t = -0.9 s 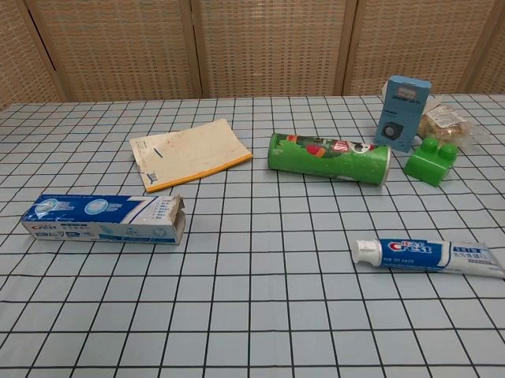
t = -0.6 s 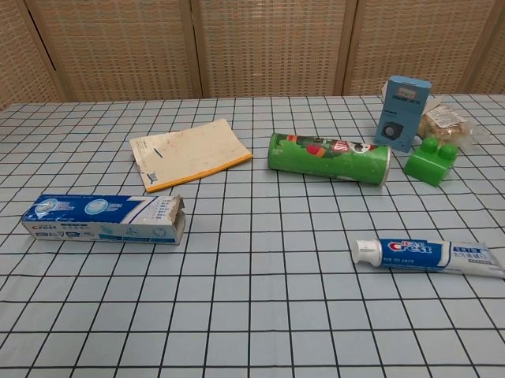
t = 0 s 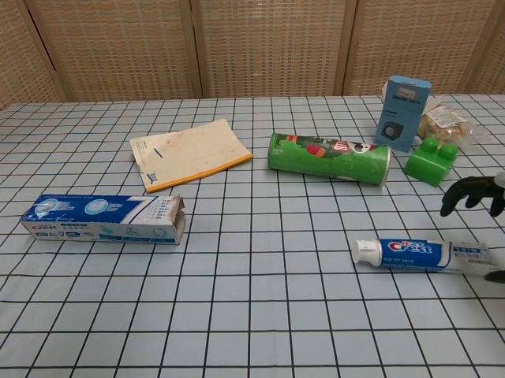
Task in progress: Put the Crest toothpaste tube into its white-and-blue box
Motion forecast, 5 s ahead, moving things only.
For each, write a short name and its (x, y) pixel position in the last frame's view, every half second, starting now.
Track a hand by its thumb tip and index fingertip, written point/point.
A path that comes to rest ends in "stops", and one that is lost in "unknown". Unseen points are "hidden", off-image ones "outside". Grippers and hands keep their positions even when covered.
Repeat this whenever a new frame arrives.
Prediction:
Crest toothpaste tube: (430, 257) (430, 257) (434, 255) (440, 237) (451, 214) (458, 213) (463, 200) (468, 102) (441, 32) (412, 18) (394, 27)
white-and-blue toothpaste box: (105, 219) (105, 219) (105, 219) (105, 219) (105, 219) (112, 215) (116, 202) (190, 141) (230, 136) (246, 133) (257, 129)
left robot hand: outside outside outside outside (52, 231)/(97, 165) (91, 231)/(113, 190) (104, 221)/(113, 182) (179, 174)/(176, 129) (219, 170)/(214, 125) (235, 167)/(229, 122) (245, 164)/(239, 118)
right robot hand: (484, 277)/(443, 215) (441, 279)/(419, 239) (436, 268)/(427, 243) (442, 250)/(437, 227) (456, 227)/(450, 203) (465, 227)/(459, 203) (472, 213)/(464, 189) (487, 116)/(475, 89) (466, 42)/(452, 21) (437, 26)/(419, 2) (414, 35)/(394, 8)

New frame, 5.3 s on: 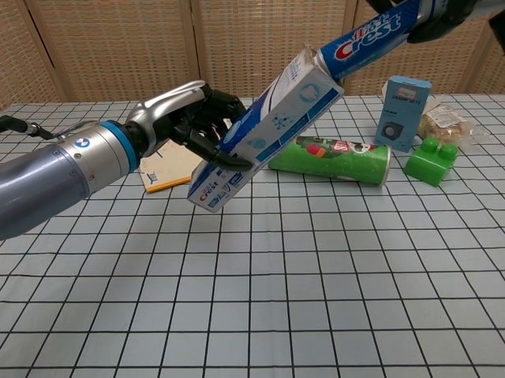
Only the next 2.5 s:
Crest toothpaste tube: (391, 30) (376, 33) hidden hidden hidden hidden
white-and-blue toothpaste box: (266, 130) (286, 130) (304, 128) (297, 120) (205, 179) (189, 217)
left robot hand: (252, 166)/(247, 119) (273, 169)/(265, 121) (290, 161)/(279, 120) (286, 152)/(272, 112) (190, 201)/(194, 161) (178, 233)/(204, 177)
right robot hand: (407, 39)/(386, 14) (376, 54)/(353, 33) (369, 20)/(339, 0) outside outside (503, 91)/(488, 43)

